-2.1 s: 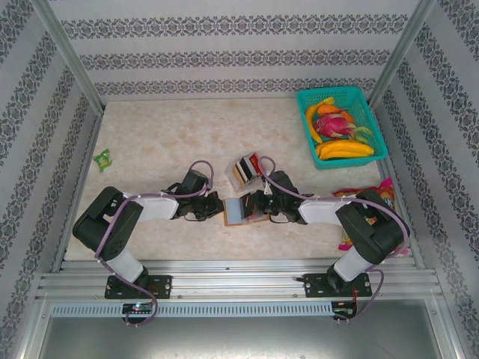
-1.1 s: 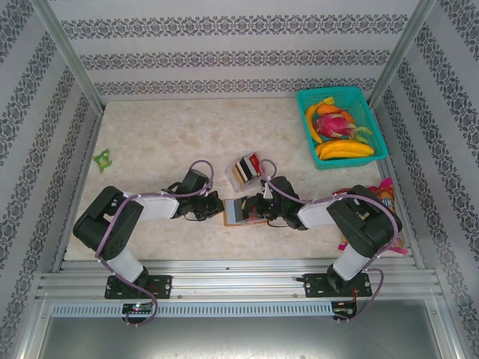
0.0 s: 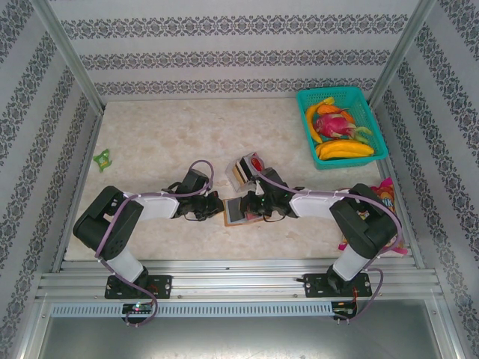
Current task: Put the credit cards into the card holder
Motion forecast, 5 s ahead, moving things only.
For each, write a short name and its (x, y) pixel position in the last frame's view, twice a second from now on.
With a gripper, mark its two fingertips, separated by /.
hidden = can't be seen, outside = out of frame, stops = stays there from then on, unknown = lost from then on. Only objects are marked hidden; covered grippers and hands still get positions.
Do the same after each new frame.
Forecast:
robot's left gripper: (224, 210)/(224, 210) (224, 210)/(224, 210) (223, 209)/(224, 208) (215, 176)/(224, 169) (223, 171)/(230, 162) (226, 173)/(233, 164) (227, 174)/(234, 166) (227, 173)/(234, 166) (226, 174)/(233, 167) (224, 172)/(231, 165) (220, 171)/(228, 164)
robot's right gripper: (240, 208)/(242, 209) (243, 210)/(246, 211) (242, 207)/(247, 208) (240, 170)/(248, 168) (237, 173)/(245, 169) (240, 175)/(247, 170) (239, 172)/(246, 167) (240, 175)/(246, 170) (243, 172)/(245, 170) (244, 170)/(245, 169) (243, 166)/(243, 166)

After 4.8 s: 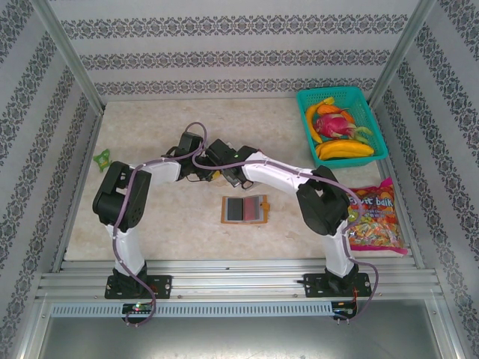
gold card with black stripe: hidden hidden hidden (242, 209) (237, 208) (233, 208) (235, 206) (250, 204) (253, 206) (255, 207) hidden
clear plastic card box: (242, 169) (245, 169) (248, 169) stops
robot's left gripper: (222, 172)/(229, 165) (215, 173)/(224, 166) (212, 201)/(223, 193) (217, 209)/(228, 202) (220, 209)/(228, 204) (222, 209)/(227, 206) (222, 209)/(227, 206) (219, 205)/(227, 201) (223, 209)/(230, 206) (231, 202)/(232, 202) (232, 200)/(232, 200)
robot's right gripper: (244, 169)/(244, 169) (252, 164)/(252, 164) (251, 200)/(252, 200) (247, 205)/(247, 205) (239, 203)/(240, 203) (234, 205)/(237, 205) (233, 205)/(234, 205) (253, 203)/(254, 203) (260, 206)/(261, 207) (262, 202)/(262, 202) (243, 191)/(244, 191)

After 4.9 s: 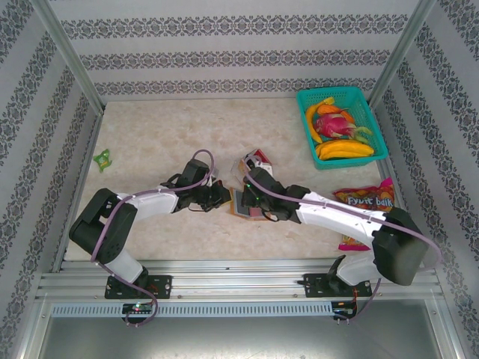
tan leather card holder: (251, 206) (251, 205) (251, 205) (249, 203) (246, 206) (246, 206) (244, 205) (243, 205) stops
gold card with black stripe: hidden hidden hidden hidden (245, 200) (247, 204) (244, 203) (243, 202) (236, 203) (229, 204) (230, 204)
robot's left gripper: (232, 200)/(232, 199) (232, 199)/(232, 199) (231, 200)/(232, 199) (231, 199)/(231, 199) (226, 206)/(227, 206) (225, 206)/(226, 206) (222, 206)/(225, 205) (222, 206)/(223, 206) stops
robot's right gripper: (248, 192)/(249, 192) (238, 189)/(238, 189) (242, 190)/(242, 190) (262, 187)/(263, 187) (249, 197)/(249, 197) (251, 203)/(251, 204) (250, 202)/(251, 202) (248, 201)/(248, 201) (244, 204)/(245, 204) (235, 203)/(236, 203) (238, 205)/(240, 206)

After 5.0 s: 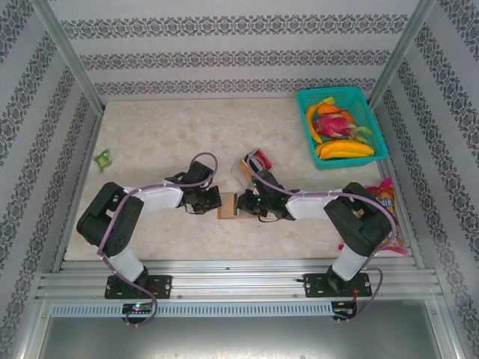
black credit card: (251, 166) (251, 166) (251, 166) (251, 167) (251, 168) (250, 167) (250, 167) (249, 167) (245, 163) (251, 154) (249, 154)
robot's left gripper: (219, 205)/(219, 205) (215, 205)/(218, 204) (219, 174)/(232, 169) (228, 169)/(240, 162) (230, 174)/(240, 168) (230, 173)/(239, 167) (231, 173)/(240, 167) (231, 173)/(240, 167) (231, 173)/(240, 167) (226, 173)/(237, 166) (236, 155)/(242, 147)
robot's right gripper: (238, 205)/(240, 206) (237, 202)/(243, 204) (262, 149)/(274, 148) (251, 161)/(261, 158) (250, 167)/(260, 161) (253, 163)/(260, 157) (253, 162)/(259, 158) (255, 159)/(257, 157) (251, 159)/(251, 159) (252, 155)/(253, 155) (256, 154)/(256, 154)

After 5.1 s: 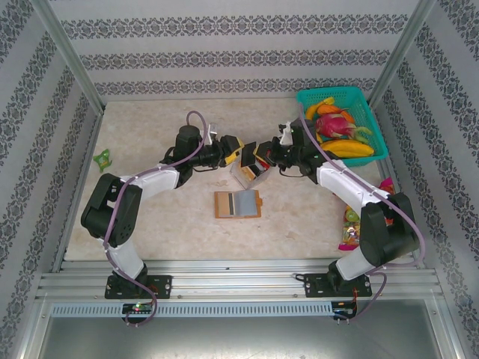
black credit card: (249, 154) (248, 150) (242, 160) (231, 186) (230, 200) (232, 200) (234, 200) (234, 204) stops
robot's left gripper: (238, 153)/(243, 145) (240, 152)/(243, 146) (240, 150)/(241, 150) (225, 190)/(225, 189) (225, 196)/(225, 196) (228, 197)/(228, 197) (231, 198)/(231, 198) (230, 203)/(230, 202) (232, 202)/(232, 202) (229, 206)/(229, 206) (231, 202)/(231, 202)
robot's right gripper: (255, 153)/(255, 153) (254, 149)/(255, 150) (254, 151)/(255, 152) (254, 192)/(259, 195) (257, 198)/(262, 200) stops

